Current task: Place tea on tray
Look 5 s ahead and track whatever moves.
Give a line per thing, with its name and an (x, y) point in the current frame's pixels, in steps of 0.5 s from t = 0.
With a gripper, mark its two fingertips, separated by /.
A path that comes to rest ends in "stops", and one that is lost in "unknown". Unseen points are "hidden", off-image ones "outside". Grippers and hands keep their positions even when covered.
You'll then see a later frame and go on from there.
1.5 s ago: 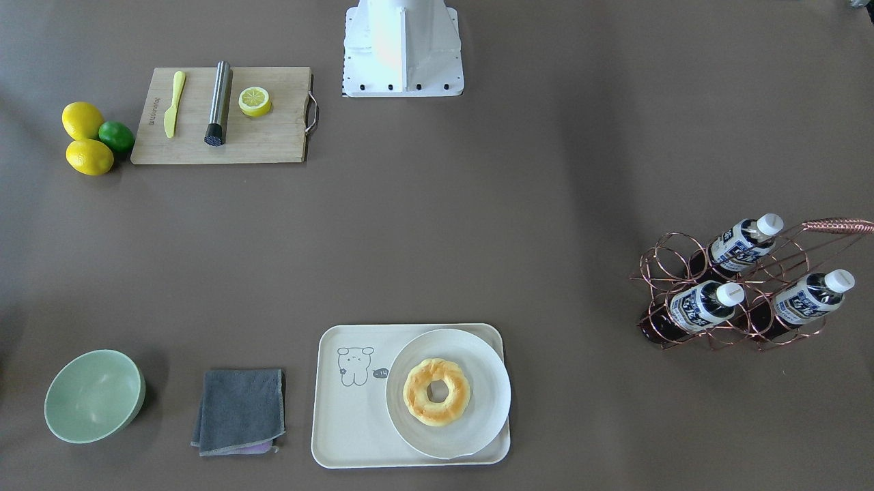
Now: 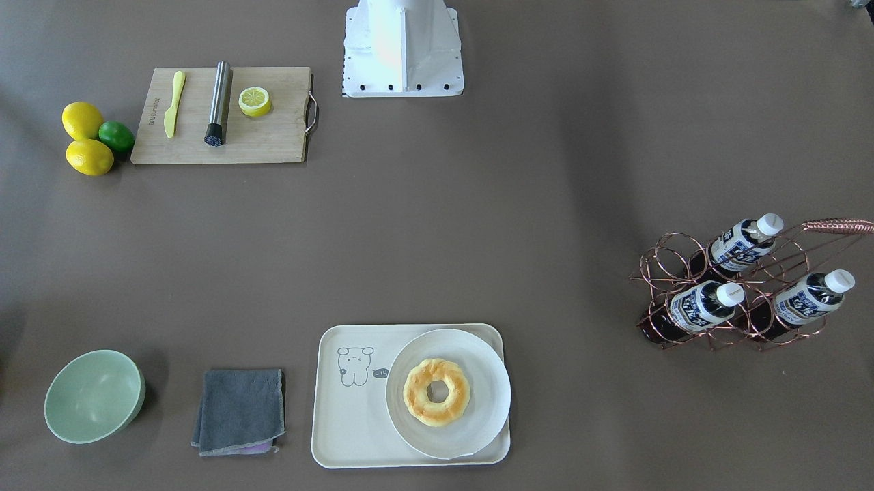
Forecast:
dark tea bottle with white cap: (735, 248) (735, 248) (735, 248) (735, 248) (735, 248) (735, 248) (735, 248) (735, 248) (735, 248) (759, 231) (785, 212)
robot's left gripper: outside outside outside outside outside/(833, 153) (847, 205)/(790, 192) (804, 232)/(749, 220) (791, 237)/(748, 228) (777, 236)/(755, 232) (815, 223)/(793, 218) (862, 190)/(838, 183)

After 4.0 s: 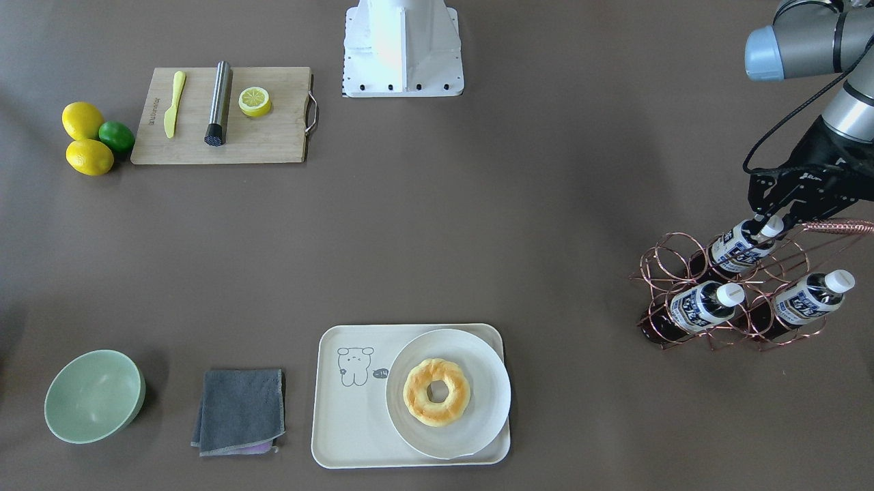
dark tea bottle with white cap: (735, 248) (761, 229) (788, 210) (704, 189) (599, 168) (495, 147) (459, 151) (432, 159) (405, 167) stops
robot's left gripper: (777, 236)/(756, 232) (821, 221)/(798, 216) (864, 187)/(840, 180) (834, 145)/(808, 137) (689, 100)/(663, 95) (539, 107)/(514, 104) (440, 128)/(417, 128) (415, 141)/(394, 141) stops

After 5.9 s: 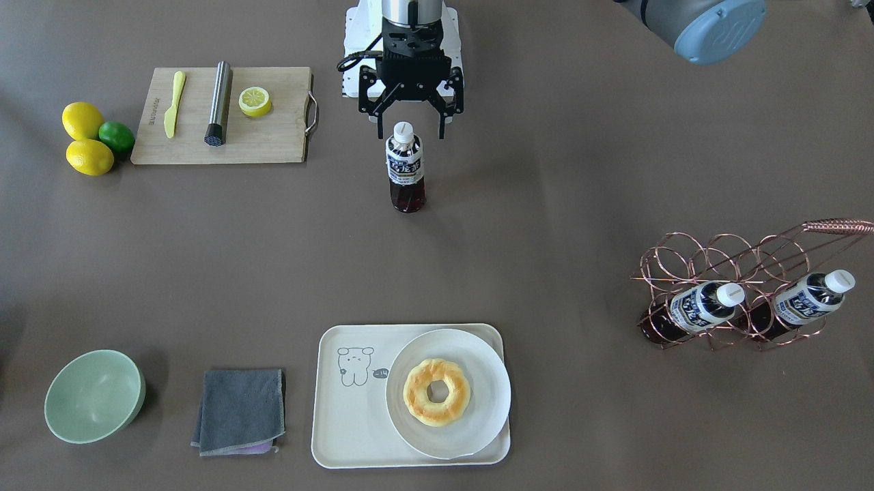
robot's left gripper: (435, 139)/(385, 139) (505, 140)/(446, 137) (597, 148)/(538, 141) (679, 155)/(625, 141) (693, 161)/(641, 148) (746, 171)/(692, 160) (804, 174)/(748, 164) (809, 170)/(755, 160) stops
robot's right gripper: outside outside (15, 155)/outside (134, 136)/(82, 148) (267, 127)/(217, 137) (357, 101)/(303, 108) (415, 111)/(362, 115) (428, 127)/(380, 132) (425, 135)/(387, 139) (427, 135)/(394, 139) (419, 140)/(400, 142)

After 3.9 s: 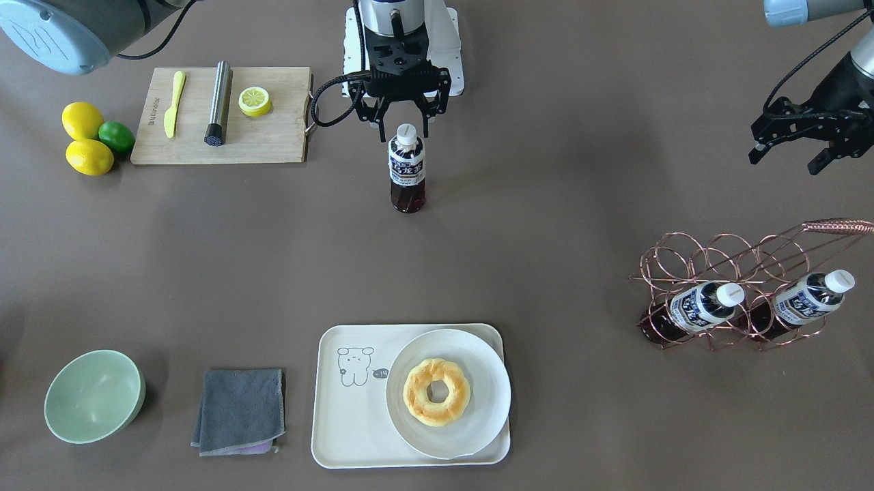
dark tea bottle with white cap: (407, 169) (405, 175) (404, 180) (393, 201) (365, 255) (355, 309) (345, 363) (340, 389) stops
robot's left gripper: (810, 170)/(755, 160) (810, 170)/(756, 160) (812, 170)/(758, 160) (847, 161)/(791, 152) outside/(840, 131) outside/(851, 129) outside/(852, 130) outside/(853, 131) outside/(853, 132) outside/(853, 132) outside/(860, 133)
robot's right gripper: (425, 134)/(385, 139) (427, 135)/(392, 139) (420, 139)/(401, 141) (406, 158)/(386, 160) (377, 236)/(352, 238) (353, 345)/(327, 348) (349, 374)/(324, 378) (351, 372)/(326, 376) (351, 372)/(326, 376) (370, 365)/(309, 374) (329, 334)/(250, 345)

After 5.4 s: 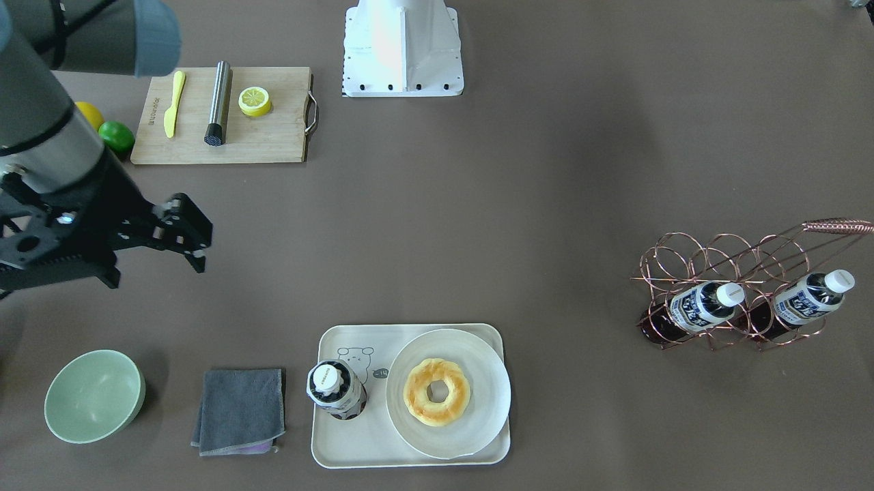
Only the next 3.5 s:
robot's right gripper: (200, 268)/(121, 283) outside outside outside stops

